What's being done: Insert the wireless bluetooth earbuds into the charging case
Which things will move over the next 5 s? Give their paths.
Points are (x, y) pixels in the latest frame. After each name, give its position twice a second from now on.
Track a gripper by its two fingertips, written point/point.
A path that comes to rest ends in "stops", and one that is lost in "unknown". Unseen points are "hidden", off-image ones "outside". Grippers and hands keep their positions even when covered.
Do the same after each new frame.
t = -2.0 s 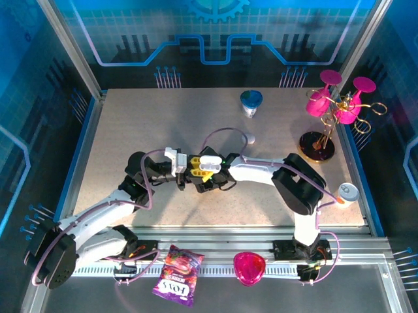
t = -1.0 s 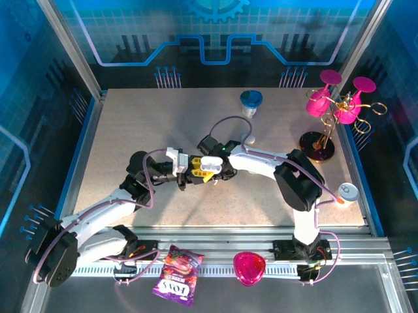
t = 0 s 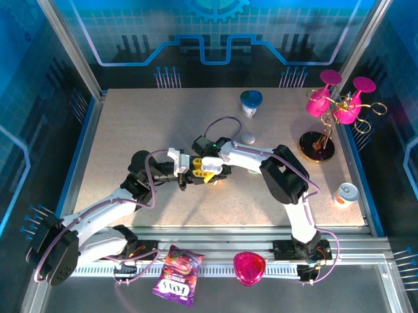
white earbud charging case: (212, 165) (213, 164) (217, 163) (221, 157) (222, 152) stops
robot's left gripper: (214, 166)/(214, 172) (214, 165)/(214, 171) (218, 165)/(218, 169) (221, 161)/(222, 165) (224, 156)/(225, 159) (224, 156)/(225, 159) (224, 154)/(225, 157) (224, 155)/(224, 157) (223, 153)/(224, 157) (221, 155)/(222, 160) (221, 155)/(222, 160)
robot's right gripper: (213, 180)/(218, 178) (219, 178)/(224, 177) (244, 155)/(250, 154) (239, 148)/(244, 146) (229, 147)/(235, 145) (227, 147)/(232, 144) (227, 148)/(233, 146) (224, 149)/(233, 145) (226, 149)/(241, 143) (234, 146)/(243, 145) (231, 149)/(239, 148)

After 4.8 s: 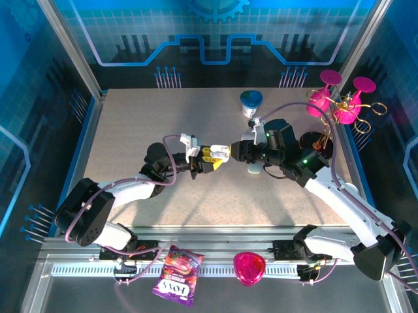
white earbud charging case: (220, 153) (220, 153) (220, 155) (219, 156) (219, 156) (219, 155) (217, 154) (207, 150) (199, 152) stops
first white earbud: (223, 155) (223, 155) (223, 156) (223, 157) (223, 157) (223, 157) (221, 156) (212, 153) (204, 155) stops
robot's left gripper: (221, 155)/(222, 160) (221, 156)/(222, 160) (221, 157)/(221, 161) (221, 158)/(221, 162) (221, 158)/(221, 162) (220, 157)/(221, 162) (220, 156)/(221, 161) (209, 152)/(211, 157) (199, 154)/(201, 159) stops
robot's right gripper: (231, 148)/(239, 147) (232, 149)/(241, 148) (228, 147)/(237, 145) (227, 149)/(232, 148) (226, 154)/(231, 152) (226, 153)/(234, 150) (224, 153)/(234, 149) (228, 156)/(246, 150) (213, 167)/(229, 163) (188, 168)/(198, 163) (196, 167)/(202, 164)

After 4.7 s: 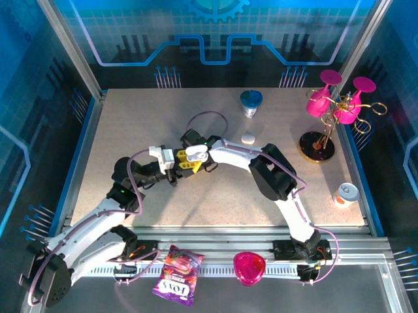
robot's right gripper: (191, 169)/(199, 165) (197, 167)/(202, 165) (206, 174)/(211, 171) (223, 189)/(230, 186) (220, 181)/(230, 177) (211, 184)/(218, 182) (213, 195)/(220, 192) (217, 192)/(226, 188) (213, 190)/(221, 187) (219, 194)/(226, 191) (217, 184)/(225, 182)

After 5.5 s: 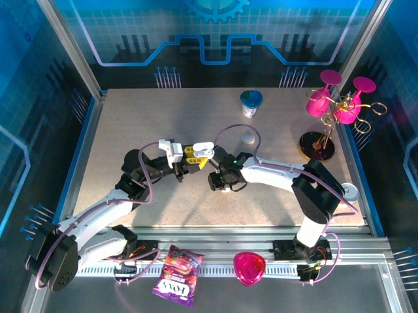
second white earbud: (226, 190) (226, 190) hidden (232, 201) (232, 201) hidden hidden (231, 199) stops
robot's right gripper: (215, 184)/(223, 181) (212, 190)/(221, 187) (215, 199)/(224, 195) (218, 195)/(231, 191) (230, 196)/(240, 195) (230, 199)/(237, 198) (232, 198)/(236, 198) (230, 186)/(237, 185) (230, 195)/(237, 194) (229, 198)/(235, 198) (227, 196)/(233, 196)

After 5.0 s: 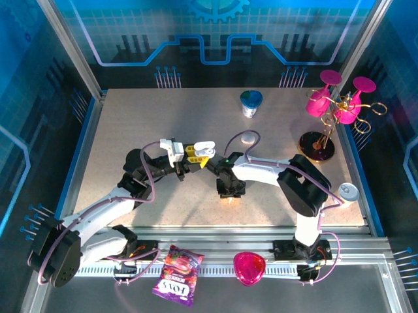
white earbud charging case: (204, 149) (204, 149) (204, 148) (208, 149) (214, 151) (216, 151) stops
first white earbud: (210, 152) (210, 152) (209, 150) (213, 151) (218, 153) (220, 153) hidden hidden hidden hidden hidden
robot's left gripper: (206, 150)/(208, 155) (206, 151)/(208, 156) (206, 149)/(207, 154) (208, 149)/(210, 154) (216, 152)/(217, 157) stops
robot's right gripper: (227, 196)/(233, 196) (228, 196)/(232, 196) (232, 185)/(236, 184) (236, 167)/(238, 165) (231, 158)/(233, 156) (219, 149)/(222, 146) (211, 149)/(213, 146) (209, 149)/(211, 146) (209, 151)/(213, 144) (209, 150)/(220, 136) (212, 150)/(231, 131)

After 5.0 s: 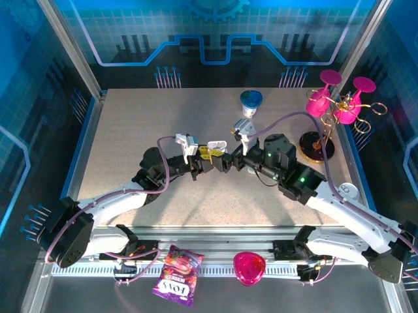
white earbud charging case: (217, 149) (217, 149) (217, 148) (217, 148) (217, 148) (217, 149) (217, 149) (217, 151) (217, 156) (217, 161) (215, 159)
second white earbud: hidden (212, 151) (212, 151) (212, 151) (212, 151) (212, 151) (212, 151) (213, 153) (213, 158) (214, 163) hidden
robot's left gripper: (219, 151)/(220, 155) (219, 151)/(220, 155) (219, 151)/(220, 155) (219, 151)/(220, 155) (219, 151)/(220, 155) (219, 151)/(220, 155) (219, 152)/(220, 156) (220, 152)/(221, 157) (219, 160)/(220, 165) (219, 161)/(220, 167) (215, 156)/(216, 161)
robot's right gripper: (212, 150)/(232, 132) (218, 146)/(239, 132) (212, 151)/(230, 134) (218, 147)/(236, 133) (217, 149)/(233, 135) (220, 144)/(236, 134) (216, 148)/(231, 137) (218, 147)/(234, 135) (218, 141)/(234, 132) (222, 148)/(239, 144) (226, 152)/(241, 143)

